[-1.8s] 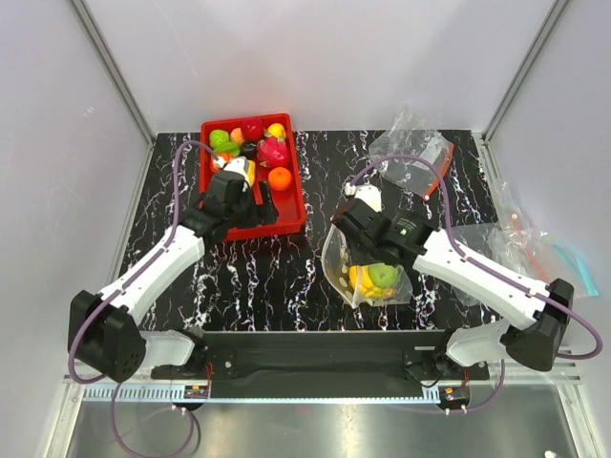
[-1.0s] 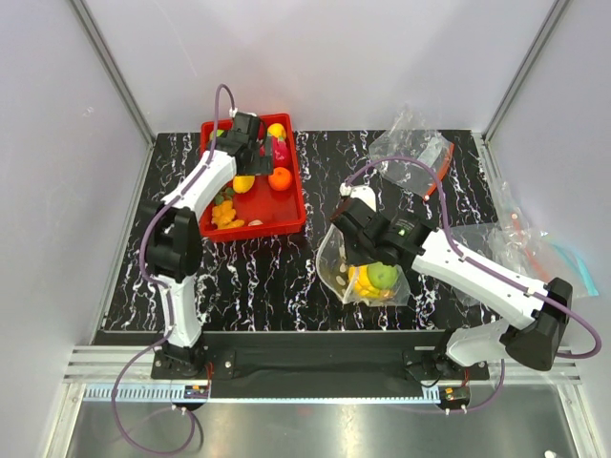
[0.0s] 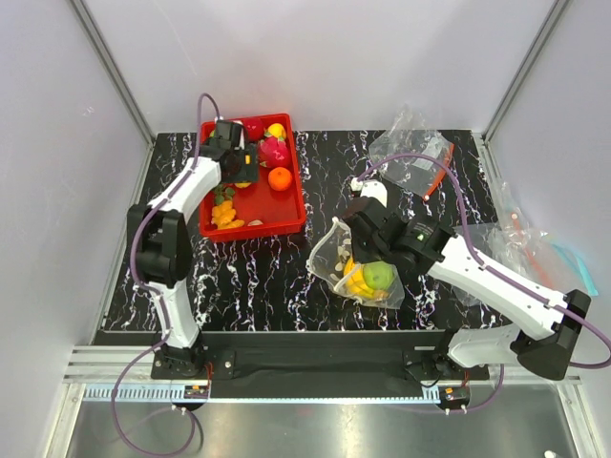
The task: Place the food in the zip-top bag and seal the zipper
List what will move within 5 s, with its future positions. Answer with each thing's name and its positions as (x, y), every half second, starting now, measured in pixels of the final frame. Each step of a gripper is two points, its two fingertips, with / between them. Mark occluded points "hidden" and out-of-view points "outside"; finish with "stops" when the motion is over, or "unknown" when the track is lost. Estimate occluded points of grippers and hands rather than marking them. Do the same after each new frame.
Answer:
yellow mango: (244, 171) (244, 171) (244, 172) (256, 182) (296, 220) (319, 263) (336, 263) (350, 265) (369, 283) stops
robot's left gripper: (225, 182)/(251, 180) (229, 174)/(258, 173) (235, 182)/(253, 182) (242, 185)/(260, 181) (292, 223)/(306, 224) (307, 280)/(321, 287) (321, 264)/(336, 271) (343, 259)/(359, 261) (350, 265)/(377, 268) (308, 225)/(334, 228) (260, 199)/(291, 196)
robot's right gripper: (357, 249)/(357, 249) (359, 250)/(359, 250) (360, 249)/(360, 249) (363, 249)/(363, 249) (369, 245)/(369, 245) (371, 244)/(371, 244) (365, 249)/(365, 249) (359, 250)/(359, 250) (369, 252)/(369, 252) stops

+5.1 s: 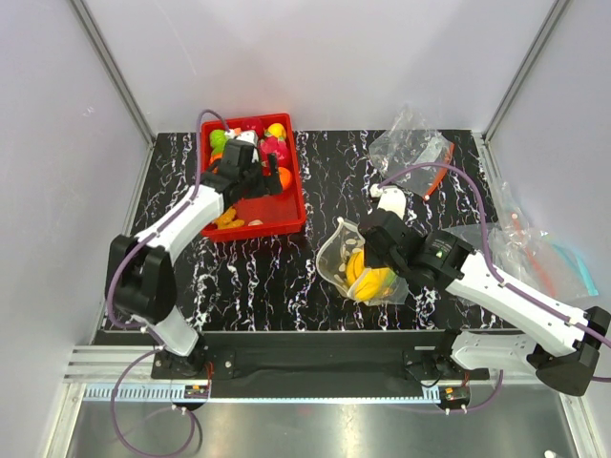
round orange: (280, 178) (280, 178) (269, 182) (277, 192) (319, 221) (336, 245) (347, 266) stops
robot's left gripper: (250, 191)/(281, 187) (257, 176)/(285, 173) (262, 187)/(284, 186) (257, 181)/(280, 178) (315, 223)/(336, 229) (339, 250)/(360, 258) (343, 252)/(371, 262) (317, 232)/(348, 245) (298, 237)/(328, 246) (316, 263)/(323, 265) (317, 242)/(338, 251)

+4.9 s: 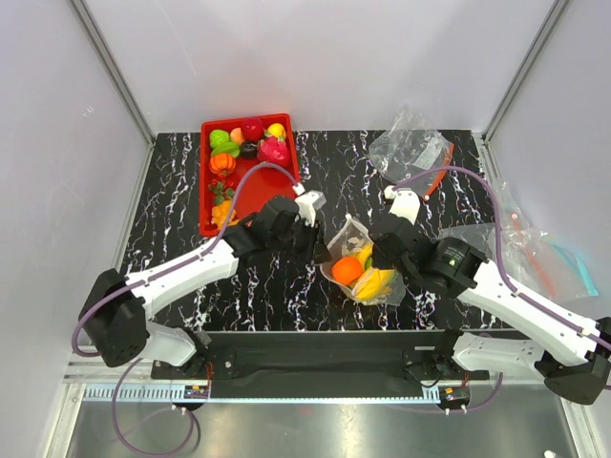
yellow mango: (373, 282) (373, 282) (373, 275) (373, 273) (374, 273) (377, 273) (381, 276) (381, 276) (382, 277) (388, 281) (392, 285)
round orange: (347, 270) (345, 269) (343, 270) (342, 270) (344, 271) (346, 273) (348, 277) (349, 278) (349, 280) (351, 281) (354, 282)
red berry cluster with green leaves: (222, 189) hidden (222, 189) (222, 189) (226, 190) (242, 172) (275, 189) (314, 216) (345, 245) (368, 256) (369, 258)
yellow banana bunch: (365, 263) (365, 262) (364, 258) (362, 255) (363, 254) (362, 254) (362, 257) (363, 259) (366, 261) (376, 264) (380, 266)
small orange pumpkin: (221, 163) hidden hidden hidden (224, 163) hidden hidden (233, 171) stops
robot's left gripper: (325, 255)/(332, 258) (267, 202)/(297, 203) (202, 177)/(233, 171) (210, 181)/(237, 178) (224, 194)/(226, 194) (236, 177)/(236, 177) (266, 190)/(266, 190) (311, 231)/(311, 231) (345, 267)/(345, 267) (358, 256)/(374, 268) (320, 243)/(342, 257)
robot's right gripper: (376, 248)/(376, 248) (379, 244)/(379, 244) (376, 235)/(376, 235) (373, 230)/(373, 230) (375, 230)/(375, 230) (377, 231)/(377, 231) (382, 233)/(382, 233) (383, 234)/(383, 234) (382, 234)/(382, 234) (385, 236)/(385, 236) (386, 239)/(386, 239)

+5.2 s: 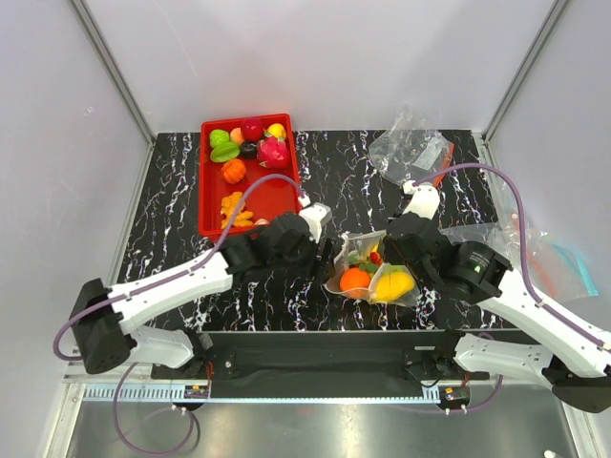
clear zip-top bag with white dots: (372, 269) (363, 268) (334, 264) (343, 271) (343, 270) (343, 269) (345, 272) (351, 284) (354, 297) (354, 308) (356, 307)
yellow mango: (393, 285) (379, 287) (337, 292) (350, 299) (350, 298) (350, 296) (351, 295) (359, 309) (365, 326) (367, 338) (368, 339)
round orange: (355, 282) (349, 280) (333, 270) (337, 277) (336, 275) (336, 272) (341, 270) (349, 279) (351, 291) (350, 301) (353, 301)
yellow banana bunch: (380, 266) (365, 268) (317, 278) (334, 296) (334, 294) (334, 293) (336, 291) (338, 303) (338, 318) (336, 329) (340, 329)
robot's left gripper: (313, 261)/(335, 273) (335, 270)/(335, 270) (342, 247)/(342, 247) (333, 264)/(333, 264) (329, 255)/(329, 255) (335, 249)/(335, 249) (325, 239)/(341, 240) (302, 223)/(319, 233) (321, 226)/(324, 247) (328, 239)/(323, 264) (330, 253)/(330, 253)
robot's right gripper: (386, 239)/(386, 239) (371, 244)/(371, 244) (336, 245)/(336, 245) (330, 260)/(338, 259) (323, 269)/(348, 261) (317, 278)/(344, 265) (348, 267)/(348, 267) (368, 277)/(368, 277) (359, 299)/(359, 299) (360, 304)/(360, 304) (361, 304)/(361, 302)

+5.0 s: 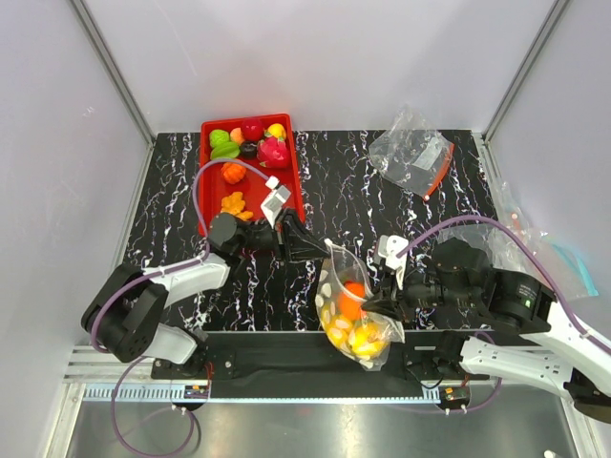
clear zip-top bag with white dots: (356, 307) (344, 290) (345, 288) (344, 289) (343, 290) (346, 290) (351, 287) (344, 297) (345, 289) (338, 281) (334, 279)
yellow mango: (368, 339) (343, 311) (341, 306) (342, 309) (342, 311) (349, 308) (361, 301) (353, 317) (355, 302) (352, 299) (349, 300)
round orange: (353, 301) (355, 286) (358, 283) (356, 283) (355, 284) (354, 283) (351, 279) (348, 291) (348, 279) (343, 274) (337, 276)
red berry cluster with green leaves: hidden (341, 266) (342, 265) (342, 265) (341, 266) hidden hidden hidden hidden (314, 259) (312, 259)
yellow banana bunch: (340, 329) (324, 286) (322, 283) (323, 283) (323, 285) (322, 288) (322, 288) (318, 294) (318, 286) (313, 285) (311, 284)
robot's left gripper: (331, 253)/(331, 253) (340, 249)/(340, 249) (340, 251)/(340, 251) (338, 249)/(338, 249) (337, 248)/(337, 248) (329, 232)/(335, 250) (331, 237)/(333, 251) (335, 251)/(335, 252) (336, 246)/(336, 246) (326, 237)/(326, 237) (321, 235)/(321, 235)
robot's right gripper: (361, 305)/(362, 300) (348, 273)/(364, 254) (335, 236)/(347, 228) (334, 235)/(347, 228) (336, 239)/(337, 239) (337, 238)/(338, 237) (335, 242)/(336, 241) (330, 249)/(331, 248) (334, 244)/(335, 244) (339, 250)/(340, 249) (339, 264)/(340, 264)

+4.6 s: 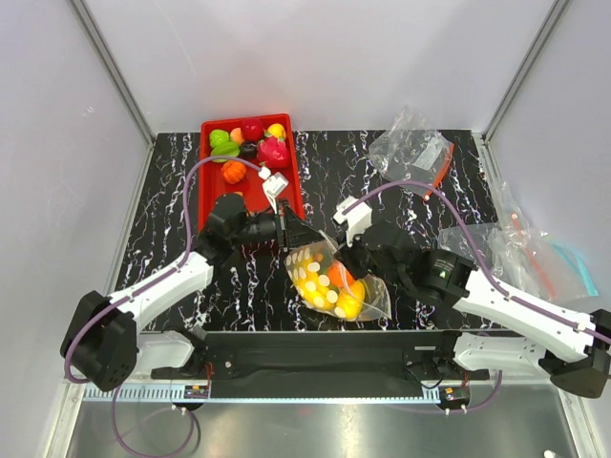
clear zip-top bag with white dots: (337, 280) (332, 279) (328, 278) (325, 277) (326, 275) (326, 274) (338, 253) (339, 230) (320, 225) (315, 224) (315, 224)
yellow mango: (350, 299) (348, 300) (344, 301) (342, 300) (342, 298) (340, 297) (350, 276) (340, 252) (316, 247) (310, 247) (310, 247)
round orange: (342, 273) (335, 277) (331, 278) (330, 279) (329, 278) (328, 277) (340, 255) (342, 231) (320, 224) (314, 223) (314, 223)
red berry cluster with green leaves: (313, 259) (312, 259) hidden hidden hidden hidden hidden hidden hidden (331, 216) (331, 216)
yellow banana bunch: (312, 283) (311, 284) (309, 285) (309, 287) (309, 286) (308, 284) (321, 261) (341, 232) (333, 225) stops
green apple: hidden hidden hidden hidden hidden hidden hidden (352, 241) (334, 242) (327, 242) (327, 242)
robot's left gripper: (323, 234)/(323, 234) (317, 232)/(317, 232) (306, 226)/(306, 226) (305, 227)/(305, 227) (303, 224)/(303, 224) (304, 223)/(304, 223) (290, 220)/(305, 225) (267, 221)/(288, 224) (252, 233)/(277, 234) (219, 228)/(251, 236) (208, 243)/(241, 253)
robot's right gripper: (337, 253)/(338, 253) (343, 272)/(344, 271) (354, 290)/(355, 289) (367, 305)/(368, 304) (370, 314)/(382, 305) (331, 279)/(351, 263) (344, 245)/(344, 245) (340, 212)/(340, 212) (299, 202)/(327, 199) (362, 204)/(400, 207) (401, 249)/(435, 250)

